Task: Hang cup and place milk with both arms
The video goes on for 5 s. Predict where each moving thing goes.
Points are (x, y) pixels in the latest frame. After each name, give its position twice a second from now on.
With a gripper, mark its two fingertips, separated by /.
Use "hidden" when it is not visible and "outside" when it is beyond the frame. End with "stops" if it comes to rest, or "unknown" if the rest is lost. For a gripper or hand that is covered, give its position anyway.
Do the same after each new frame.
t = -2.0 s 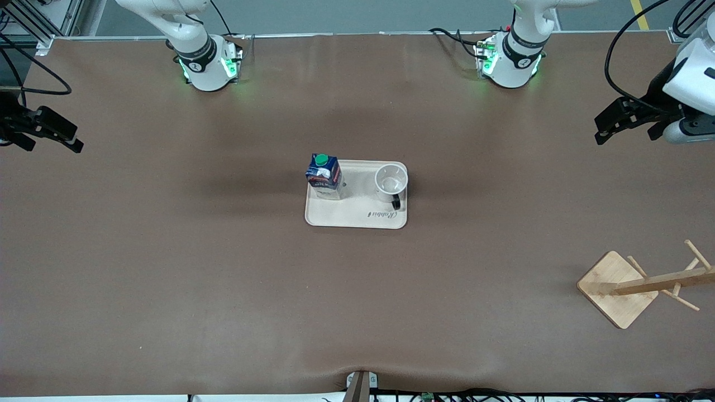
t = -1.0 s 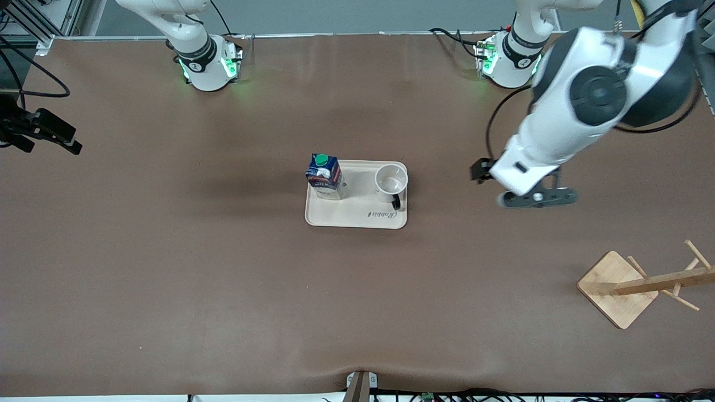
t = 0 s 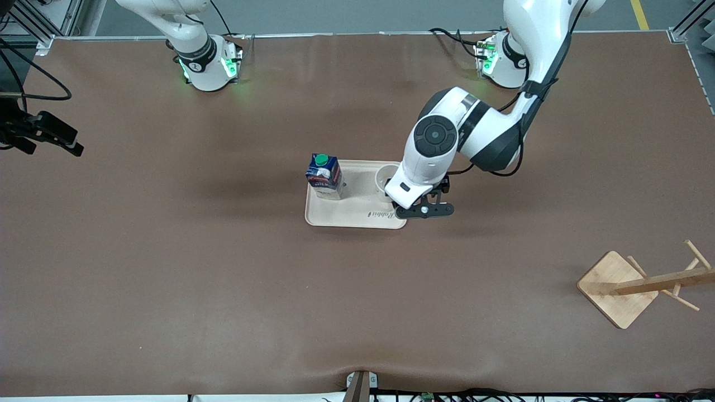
white smiley mug with black handle: (392, 183) (392, 183) (392, 183) (391, 185) (397, 195) (425, 217) (492, 245) (559, 253) (599, 239) (634, 223) (662, 211)
robot's left gripper: (398, 195)/(431, 193) (395, 189)/(426, 186) (392, 183)/(421, 179) (399, 184)/(409, 182) (402, 191)/(403, 191) (437, 212)/(439, 211) (507, 242)/(509, 241) (577, 254)/(579, 253) (621, 231)/(624, 232) (667, 222)/(670, 223) (682, 219)/(685, 220)
robot's right gripper: (35, 150)/(79, 152) (35, 150)/(79, 152) (36, 150)/(80, 152) (36, 150)/(80, 152) (39, 153)/(82, 155) (43, 165)/(85, 168) (77, 193)/(115, 195) (101, 204)/(135, 205) (175, 191)/(209, 193) (261, 164)/(294, 170) (293, 163)/(325, 170)

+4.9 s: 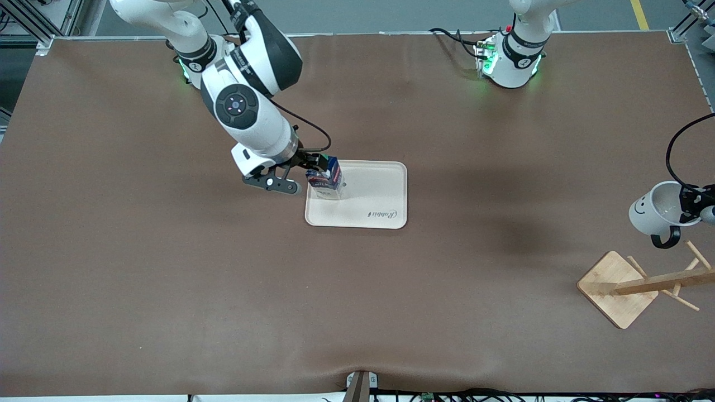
white smiley mug with black handle: (659, 211) (669, 212) (676, 219) (682, 226) (676, 250) (669, 265) (668, 263) (669, 260) (672, 253) (670, 257) (668, 260)
blue milk carton with green cap: (324, 176) (327, 176) (327, 174) (281, 176) (193, 193) (150, 206) (145, 210) stops
robot's left gripper: (683, 219)/(685, 220) (692, 218)/(695, 219) (699, 229)/(702, 230) (710, 235)/(713, 236) (702, 235)/outside (683, 235)/outside (646, 218)/(695, 221) (625, 200)/(673, 199) (608, 158)/(659, 158) (597, 125)/(646, 125) (598, 122)/(646, 122)
robot's right gripper: (287, 163)/(319, 170) (308, 163)/(339, 169) (317, 166)/(340, 171) (275, 161)/(297, 172) (168, 187)/(191, 195) (123, 197)/(143, 202) (120, 202)/(140, 206) (120, 206)/(140, 209) (117, 206)/(140, 209) (101, 213)/(131, 215) (72, 227)/(107, 227)

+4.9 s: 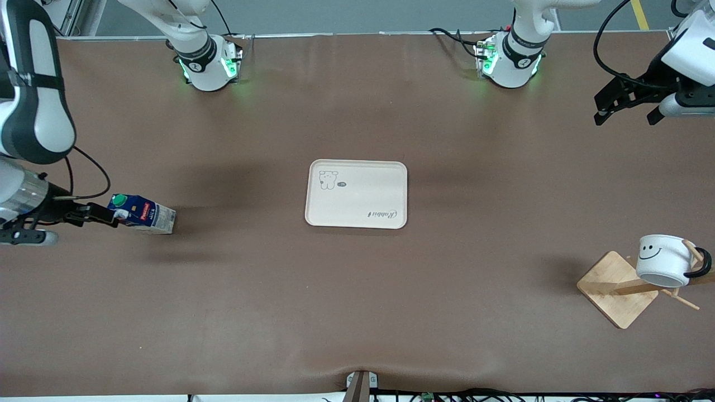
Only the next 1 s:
robot's right gripper: (83, 223)/(115, 224) (61, 232)/(99, 230) (12, 195)/(58, 192)

